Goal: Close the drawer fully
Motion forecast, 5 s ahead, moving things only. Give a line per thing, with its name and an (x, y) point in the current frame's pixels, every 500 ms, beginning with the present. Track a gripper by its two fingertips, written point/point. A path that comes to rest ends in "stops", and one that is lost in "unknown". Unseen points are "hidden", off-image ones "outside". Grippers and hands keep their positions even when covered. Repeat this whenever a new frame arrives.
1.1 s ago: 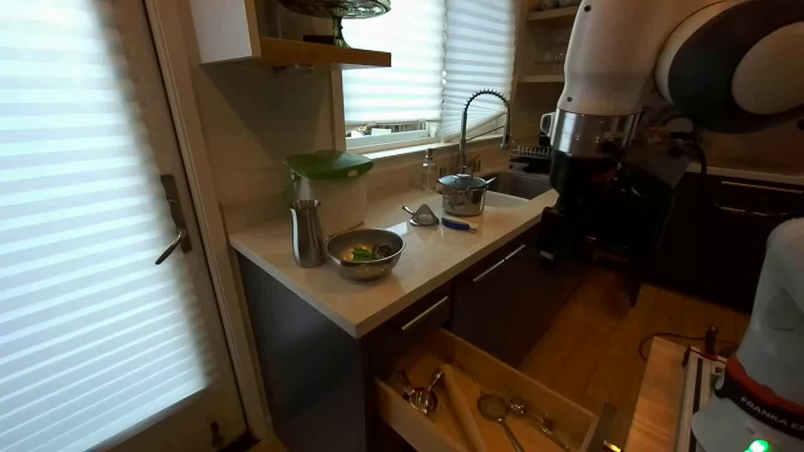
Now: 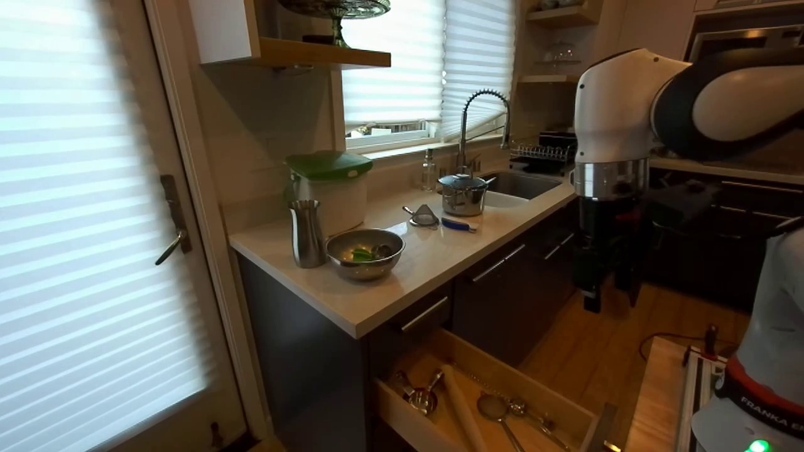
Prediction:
gripper: (619, 289)/(592, 309) (617, 287)/(588, 305) (615, 292)/(584, 295) (632, 328)/(601, 333) (629, 330)/(602, 338) (617, 382)/(605, 406) (610, 385)/(598, 410) (615, 409)/(611, 443) (620, 426)/outside (613, 425)/outside (616, 430)/outside

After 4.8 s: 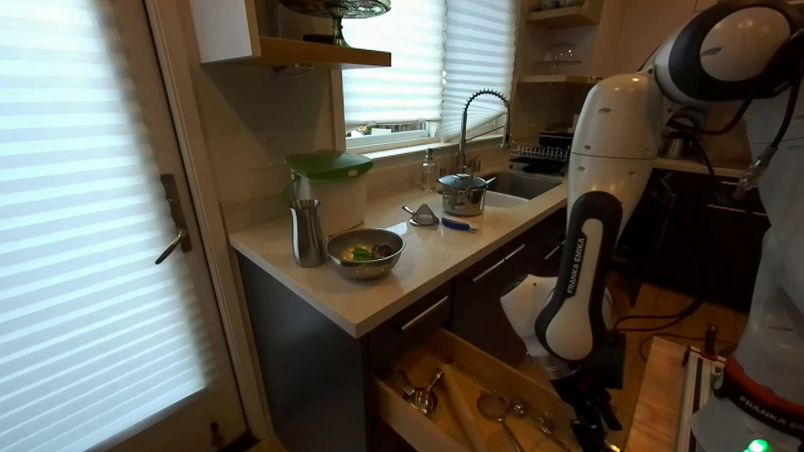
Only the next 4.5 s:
wooden utensil drawer with dark front: (485, 412) (477, 408) (458, 401) (436, 391) (422, 383) (419, 381) (417, 380) (413, 378) (405, 373) (398, 369)
gripper: (616, 429)/outside (608, 429)/outside (561, 407)/(543, 438) (531, 388)/(509, 414) (532, 395)/(515, 423) (493, 396)/(478, 422) (484, 388)/(468, 411) (472, 370)/(455, 392) (444, 353)/(425, 372) (494, 395)/(480, 421)

